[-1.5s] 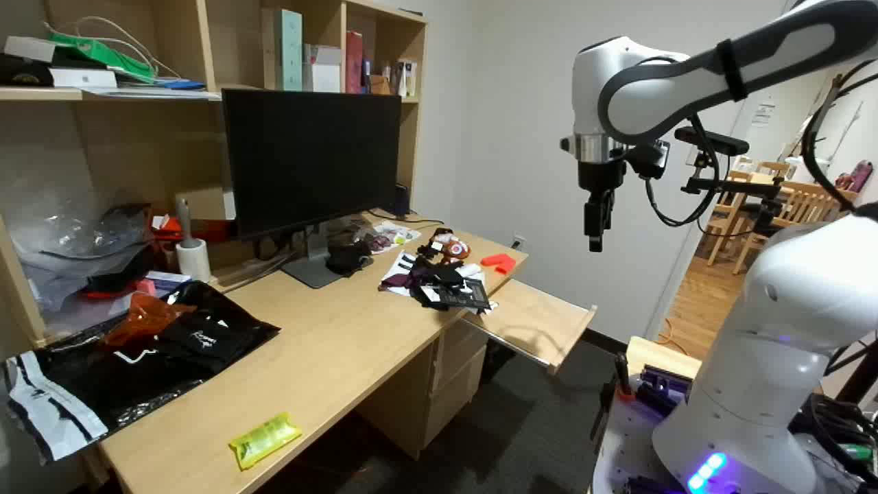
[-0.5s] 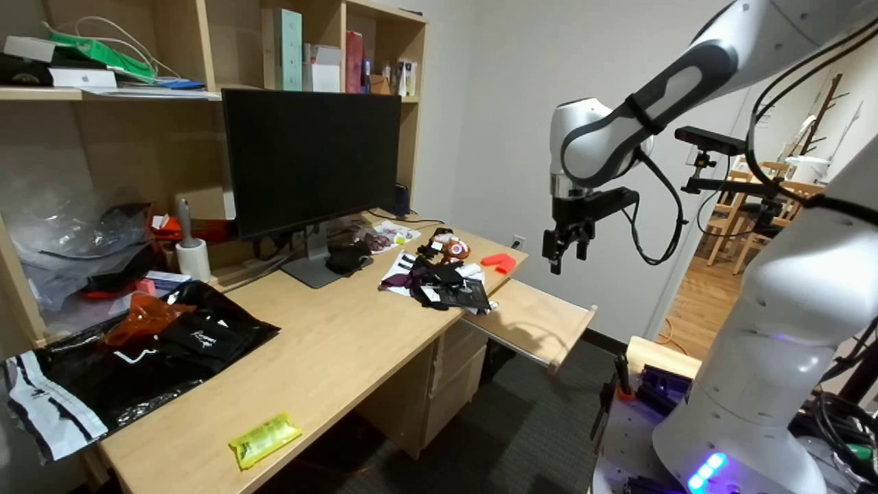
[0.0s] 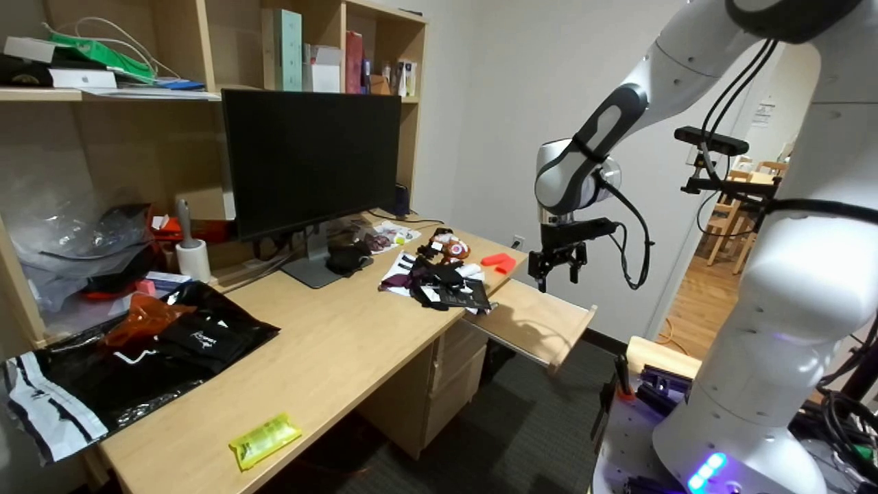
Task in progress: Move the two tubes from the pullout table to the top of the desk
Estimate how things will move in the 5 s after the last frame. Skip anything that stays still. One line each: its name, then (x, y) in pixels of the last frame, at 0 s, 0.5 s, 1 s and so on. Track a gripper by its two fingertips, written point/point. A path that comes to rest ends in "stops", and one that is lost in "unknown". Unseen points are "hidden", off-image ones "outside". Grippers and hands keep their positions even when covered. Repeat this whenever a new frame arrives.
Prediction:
gripper: (573, 282)/(544, 291) (567, 289)/(533, 294) (552, 309)/(519, 309) (546, 318)/(517, 312) (538, 318)/(512, 308) (522, 315)/(496, 305) (518, 314)/(492, 304) (517, 313)/(492, 304) (524, 318)/(497, 308) (526, 322)/(498, 313) (519, 317)/(493, 307)

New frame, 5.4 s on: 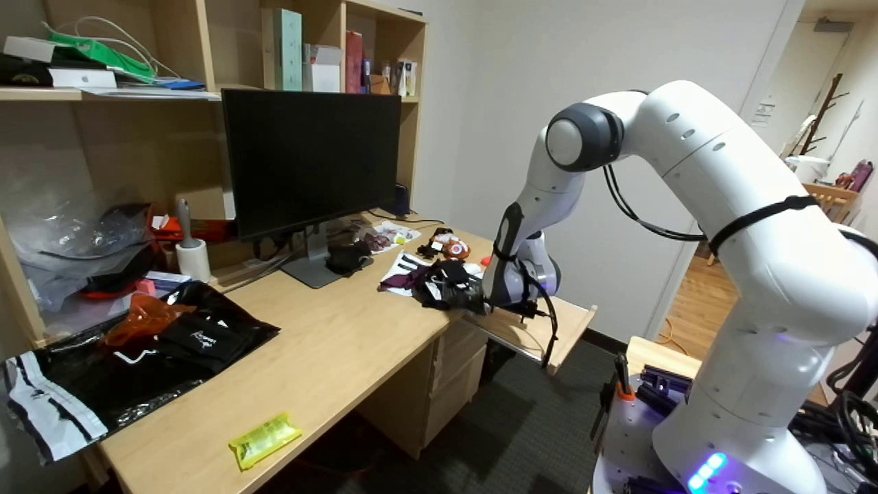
gripper: (521, 321)/(494, 311) (520, 313)/(494, 304) (521, 312)/(494, 305) (521, 315)/(493, 309) (547, 319)/(518, 320) (574, 308)/(544, 313) (569, 313)/(539, 316) (555, 326)/(525, 327) (549, 323)/(520, 320) (532, 300)/(505, 294) (527, 313)/(500, 307)

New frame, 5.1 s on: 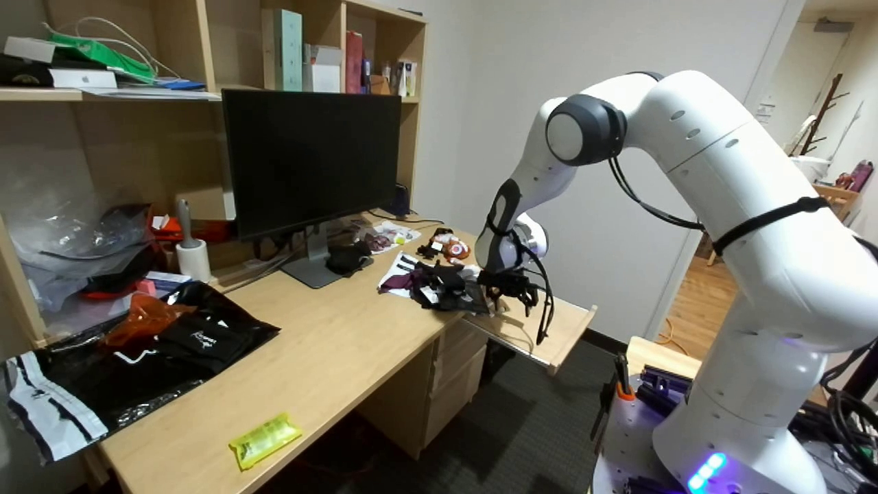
white tube with black cap: (495, 312) (496, 312) (500, 312) (532, 318) (543, 320) stops
gripper: (527, 315)/(499, 309) (524, 319)/(497, 313) (524, 318)/(498, 312) (557, 331)/(529, 328) (580, 331)/(552, 328) (563, 319)/(534, 317) (566, 317)/(537, 312) (567, 326)/(539, 319) (562, 324)/(538, 314) (558, 324)/(543, 310) (559, 327)/(546, 311)

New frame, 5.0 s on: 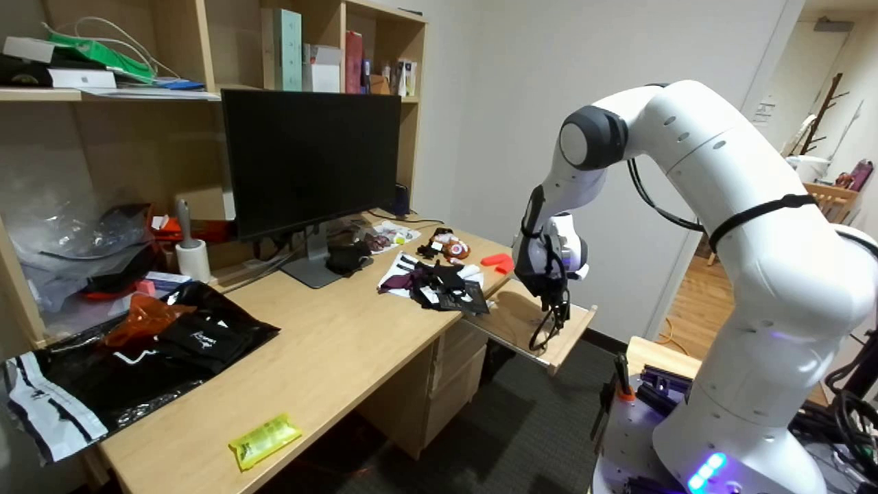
white tube with black cap: (543, 320) (543, 320) (545, 320) (540, 309) (535, 298) (525, 283) (474, 260) (435, 281) (428, 287) (405, 297) (378, 314)
gripper: (559, 327)/(546, 311) (552, 327)/(545, 317) (548, 323)/(546, 320) (545, 304)/(543, 302) (542, 296)/(540, 294) (529, 286)/(527, 284) (478, 256)/(475, 253) (428, 286)/(425, 284) (426, 293)/(423, 291) (407, 300)/(403, 297) (377, 314)/(373, 311)

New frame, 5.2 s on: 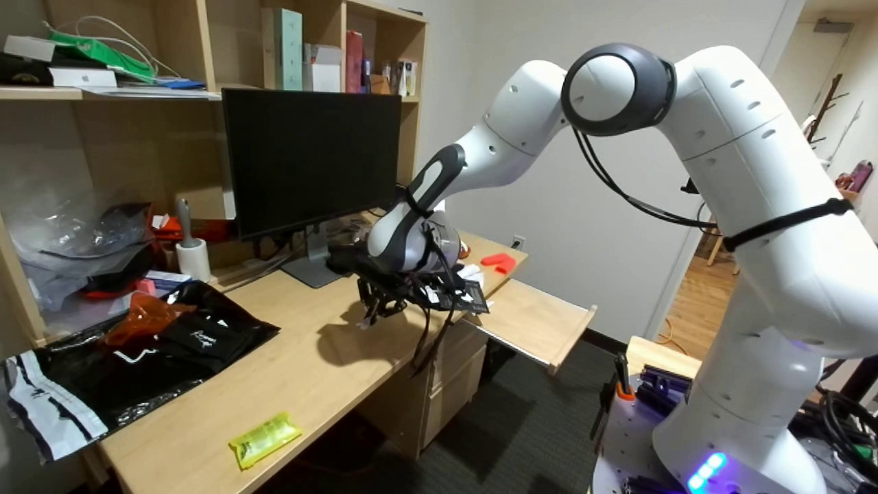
gripper: (372, 323)/(368, 320) (366, 328)/(359, 324) (373, 328)/(352, 314) (382, 302)/(356, 279) (440, 287)/(416, 264) (493, 298)/(473, 277) (495, 323)/(476, 304) (487, 320)/(468, 300) (486, 314)/(467, 294) (496, 303)/(477, 282) (521, 319)/(499, 300)

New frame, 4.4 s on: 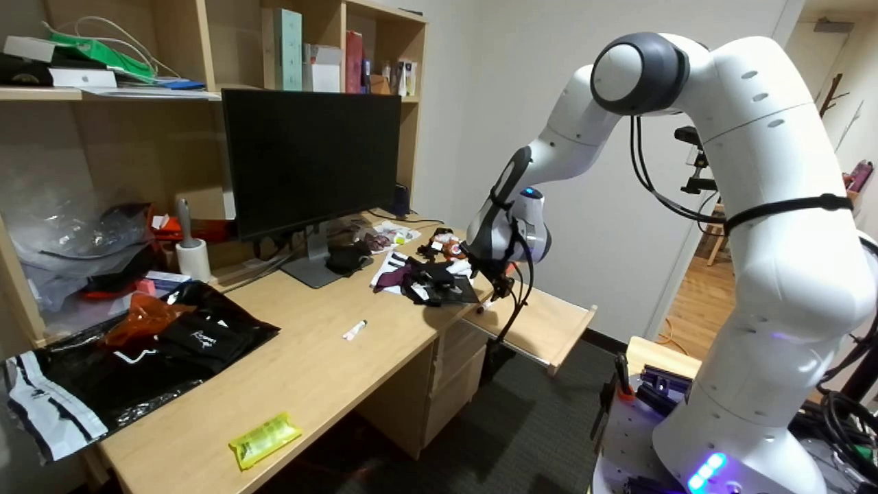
gripper: (492, 300)/(473, 279) (518, 319)/(496, 299) (518, 315)/(497, 296) (511, 321)/(488, 304) (514, 329)/(491, 313) (513, 323)/(490, 306) (511, 319)/(488, 303) (511, 319)/(487, 303) (511, 319)/(487, 304) (512, 330)/(486, 321) (521, 330)/(495, 325)

